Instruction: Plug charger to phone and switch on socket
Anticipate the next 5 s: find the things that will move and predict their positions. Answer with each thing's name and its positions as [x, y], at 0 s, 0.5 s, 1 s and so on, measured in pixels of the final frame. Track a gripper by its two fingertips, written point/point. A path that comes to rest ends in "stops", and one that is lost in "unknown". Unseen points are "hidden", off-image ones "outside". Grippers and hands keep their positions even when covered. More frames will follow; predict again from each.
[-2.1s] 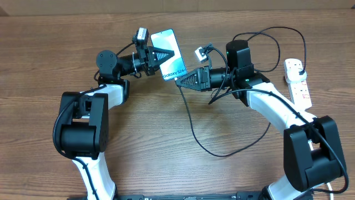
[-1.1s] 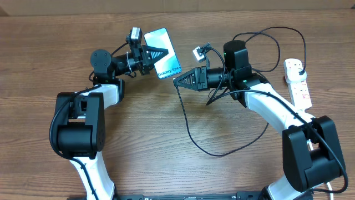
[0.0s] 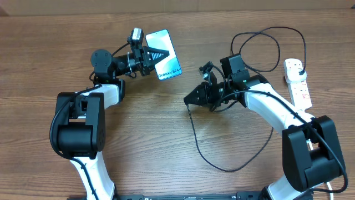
Galaxy smartphone: [164, 54] [163, 54] [160, 53] [154, 52] [154, 52] [154, 52] [154, 52] [154, 52] [158, 52] [163, 53] [169, 54]
robot's left gripper: [169, 55]/[169, 55] [169, 55]/[169, 55] [162, 52]/[162, 52] [159, 51]/[159, 51] [159, 51]/[159, 51] [159, 51]/[159, 51] [159, 51]/[159, 51] [159, 51]/[159, 51] [162, 53]/[162, 52] [175, 58]/[175, 57] [173, 54]/[173, 54]
robot's right gripper: [187, 101]/[188, 102] [188, 106]/[203, 105] [172, 115]/[190, 105] [171, 116]/[190, 100] [174, 114]/[186, 104] [174, 113]/[179, 109] [176, 114]/[178, 112] [178, 119]/[178, 119] [180, 108]/[180, 108] [176, 104]/[176, 104] [181, 92]/[181, 92]

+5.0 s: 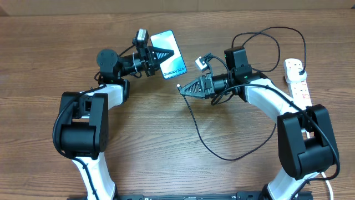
robot's right gripper: [181, 92]/[181, 92] [180, 87]/[180, 87] [181, 85]/[181, 85] [182, 82]/[182, 82] stops

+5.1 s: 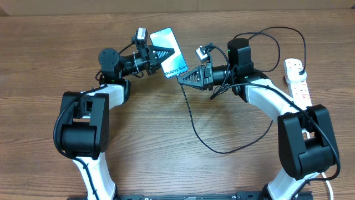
Galaxy smartphone: [169, 53] [169, 53] [171, 57] [173, 62] [176, 68] [179, 75] [178, 79] [171, 84] [167, 90] [165, 92] [165, 94]
black charger cable: [249, 84] [249, 84] [249, 85] [248, 87] [249, 88] [250, 89] [250, 90] [249, 91] stops
robot's left gripper: [175, 53]/[175, 53] [175, 54]/[175, 53] [176, 56]/[176, 56] [179, 63]/[179, 62] [180, 67]/[180, 67] [187, 76]/[187, 75] [181, 77]/[181, 77] [172, 84]/[172, 84] [167, 92]/[168, 91] [163, 94]/[166, 92] [162, 95]/[166, 92]
robot's right gripper: [180, 81]/[180, 81] [179, 81]/[179, 81] [179, 81]/[179, 81] [181, 86]/[183, 89] [196, 91]/[206, 87] [207, 100]/[226, 95] [209, 100]/[229, 94] stops

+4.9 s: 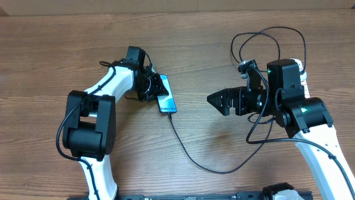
robot's left gripper: [162, 95]/[166, 92] [159, 97]/[168, 92] [155, 99]/[169, 92] [147, 104]/[164, 96] [143, 82]/[161, 74] [144, 67]/[171, 61] stops
robot's right gripper: [209, 99]/[230, 94] [209, 99]/[230, 94] [209, 99]/[230, 94] [211, 100]/[232, 95] [230, 91]/[255, 92] [291, 66]/[316, 80] [317, 68]/[335, 85] [327, 72]/[327, 72] [318, 80]/[318, 80] [312, 82]/[312, 82] [309, 82]/[309, 82]

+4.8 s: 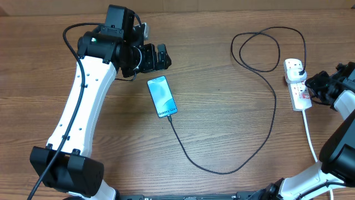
robot's right gripper: [311, 82]/[311, 82] [305, 81]/[305, 81] [304, 82]/[304, 82] [302, 84]/[302, 84] [307, 83]/[307, 83] [310, 80]/[310, 80] [307, 82]/[307, 82] [306, 82]/[306, 82] [304, 82]/[304, 82] [302, 84]/[302, 84] [300, 86]/[300, 86]

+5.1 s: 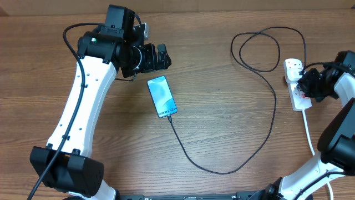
robot's right gripper: [300, 86]/[300, 86] [314, 77]/[314, 77] [307, 83]/[307, 83] [305, 82]/[305, 82] [302, 84]/[302, 84] [289, 91]/[289, 91] [346, 78]/[346, 78] [303, 78]/[303, 78] [269, 109]/[300, 117] stops

